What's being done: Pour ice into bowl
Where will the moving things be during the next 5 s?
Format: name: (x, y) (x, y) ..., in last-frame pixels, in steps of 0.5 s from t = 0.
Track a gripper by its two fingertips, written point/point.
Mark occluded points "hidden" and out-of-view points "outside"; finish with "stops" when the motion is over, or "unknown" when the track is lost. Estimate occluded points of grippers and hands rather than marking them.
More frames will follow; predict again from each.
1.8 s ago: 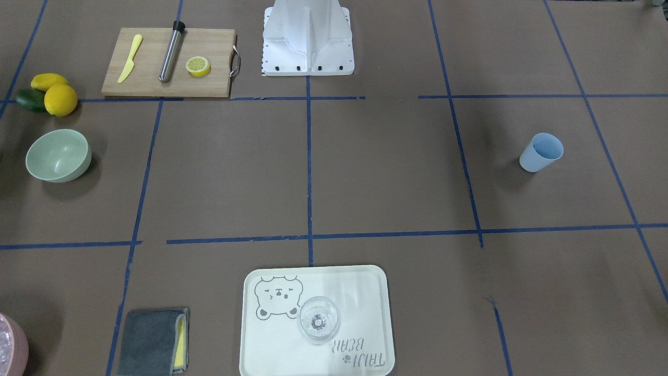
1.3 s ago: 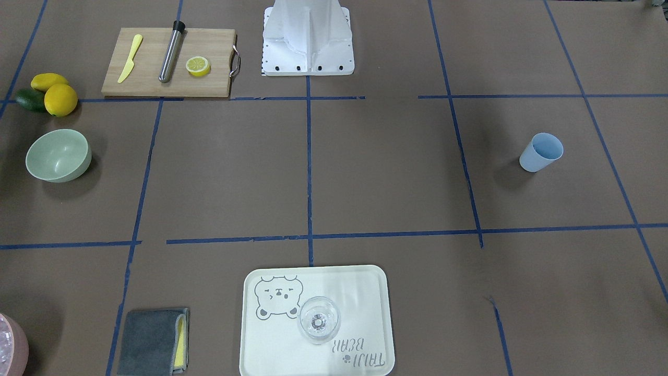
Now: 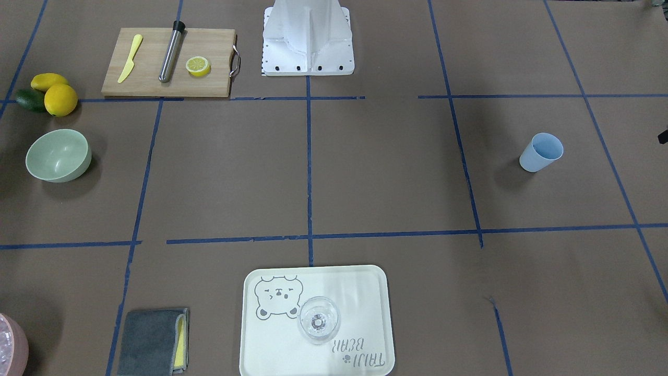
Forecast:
light green bowl: (58, 156) (58, 156) (58, 156) (58, 156) (58, 156) (71, 154) (93, 152) (118, 149) (208, 145) (282, 145) (330, 152)
robot's left gripper: outside/(661, 141) outside/(648, 137) outside/(647, 137) outside/(647, 137) outside/(647, 137) outside/(647, 137) outside/(647, 137) outside/(647, 137) outside/(647, 137) outside/(639, 138) (654, 163)/(618, 141)
robot's right gripper: outside outside (20, 156)/outside (45, 160)/(9, 166) (51, 162)/(23, 166) (41, 165)/(39, 165) (55, 159)/(53, 160) (98, 158)/(96, 158) (180, 154)/(178, 155) (280, 149)/(278, 149) (331, 157)/(329, 157)

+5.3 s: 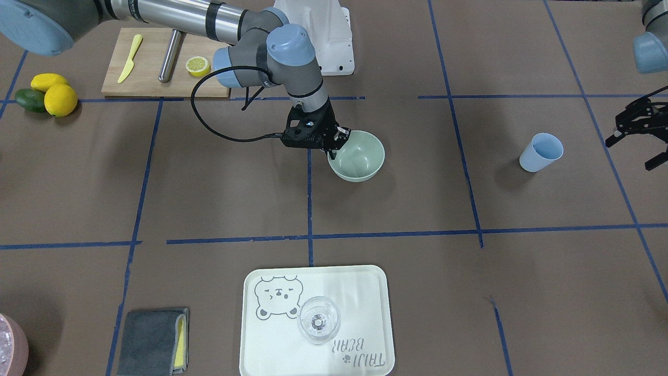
robot's left gripper: (644, 166)/(608, 145) (651, 172)/(611, 152) (643, 177)/(600, 160) (624, 170)/(580, 154) (603, 150)/(562, 141) (598, 134)/(559, 129) (574, 131)/(537, 127) (561, 129)/(527, 128) (564, 129)/(530, 129) (555, 137)/(522, 137) (550, 143)/(516, 144)
robot's right gripper: (332, 157)/(330, 157) (339, 156)/(330, 156) (344, 145)/(312, 144) (268, 147)/(235, 146) (219, 160)/(186, 158) (199, 164)/(165, 162) stops

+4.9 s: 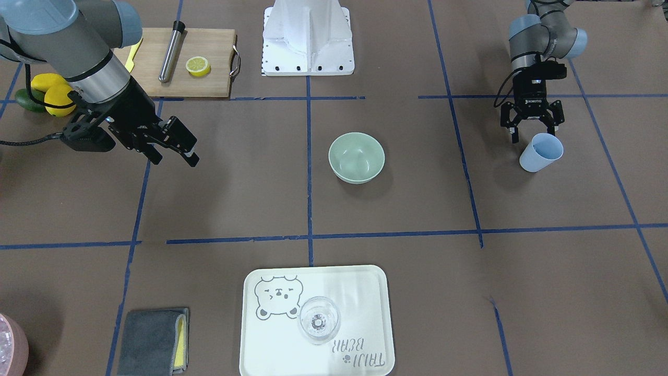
light blue cup: (541, 153) (541, 153) (542, 153) (545, 154) (547, 153) (533, 145) (505, 132) (453, 135) (398, 141) stops
robot's left gripper: (551, 142)/(517, 143) (550, 146)/(517, 148) (553, 155)/(520, 158) (560, 165)/(527, 169) (557, 169)/(530, 173) (551, 164)/(523, 163) (519, 153)/(488, 150) (471, 148)/(443, 147) (411, 159)/(393, 159) (392, 158)/(388, 163) (394, 158)/(403, 164)
robot's right gripper: (195, 164)/(161, 162) (193, 161)/(159, 159) (192, 160)/(158, 159) (190, 161)/(156, 159) (191, 161)/(157, 159) (189, 161)/(155, 160) (171, 167)/(137, 164) (137, 170)/(104, 166) (120, 172)/(87, 166) (114, 172)/(82, 165) (114, 173)/(81, 166)

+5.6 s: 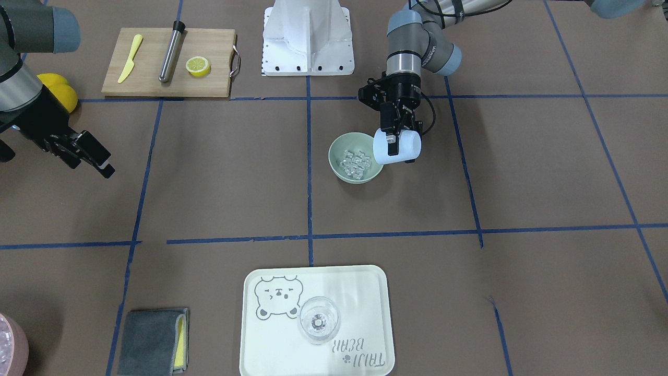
light blue cup: (397, 146) (404, 138) (418, 137) (431, 136) (443, 135) (462, 135) (498, 138) (535, 141) (555, 146) (558, 155) (560, 160)
robot's left gripper: (396, 156)/(410, 163) (405, 147)/(414, 157) (434, 147)/(426, 158) (445, 149)/(425, 158) (457, 150)/(428, 156) (479, 155)/(449, 157) (534, 153)/(505, 156) (562, 154)/(534, 157) (562, 162)/(535, 164) (564, 170)/(538, 172) (569, 177)/(543, 179)

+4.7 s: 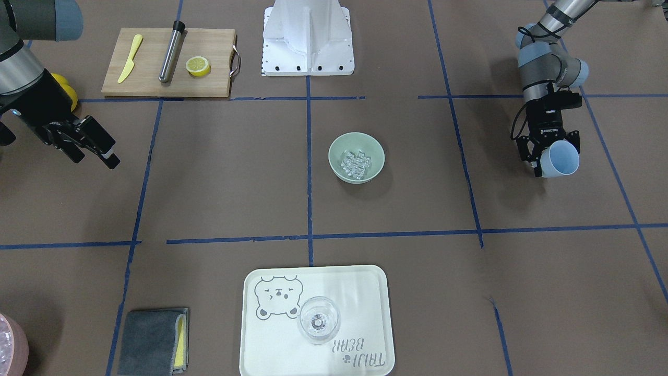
robot's left gripper: (566, 175)/(540, 177) (566, 178)/(541, 181) (563, 180)/(538, 183) (563, 180)/(538, 183) (561, 176)/(526, 179) (564, 167)/(527, 167) (565, 155)/(529, 151) (565, 141)/(529, 133) (609, 139)/(573, 127) outside/(625, 152) outside/(662, 181)
robot's right gripper: (115, 166)/(83, 161) (117, 166)/(84, 161) (117, 166)/(84, 161) (118, 166)/(84, 161) (118, 163)/(85, 159) (119, 163)/(85, 158) (119, 163)/(86, 159) (119, 163)/(86, 158) (136, 159)/(103, 156) (201, 146)/(169, 144) (275, 126)/(240, 125)

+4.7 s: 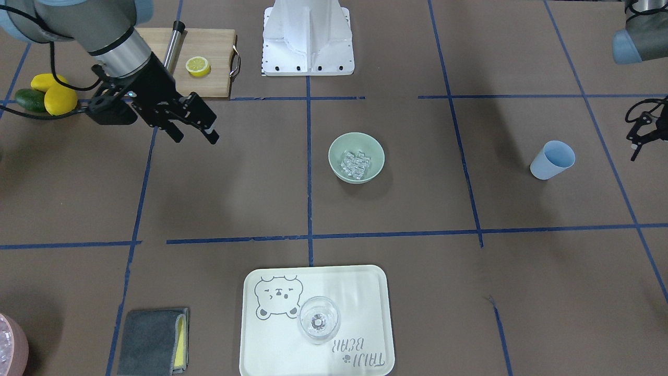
light green bowl: (357, 158) (358, 158) (359, 158) (362, 158) (366, 158) (363, 156) (361, 155) (353, 154) (254, 155) (169, 157) (108, 162)
ice cubes: (356, 164) (356, 164) (357, 164) (359, 164) (363, 164) (362, 163) (360, 163) (354, 162) (261, 162) (181, 164) (121, 169)
robot's left gripper: outside/(646, 170) outside/(660, 180) outside/(657, 176) outside/(657, 176) outside/(657, 175) outside/(657, 175) outside/(657, 175) outside/(657, 174) outside/(657, 171) stops
robot's right gripper: (236, 136)/(202, 135) (300, 127)/(265, 126) (356, 153)/(321, 148) (362, 163)/(331, 159) (362, 163)/(329, 159) (354, 163)/(324, 159) (346, 163)/(332, 161) (328, 152)/(326, 152) (241, 148)/(240, 148) (120, 160)/(118, 161) (61, 169)/(59, 169)

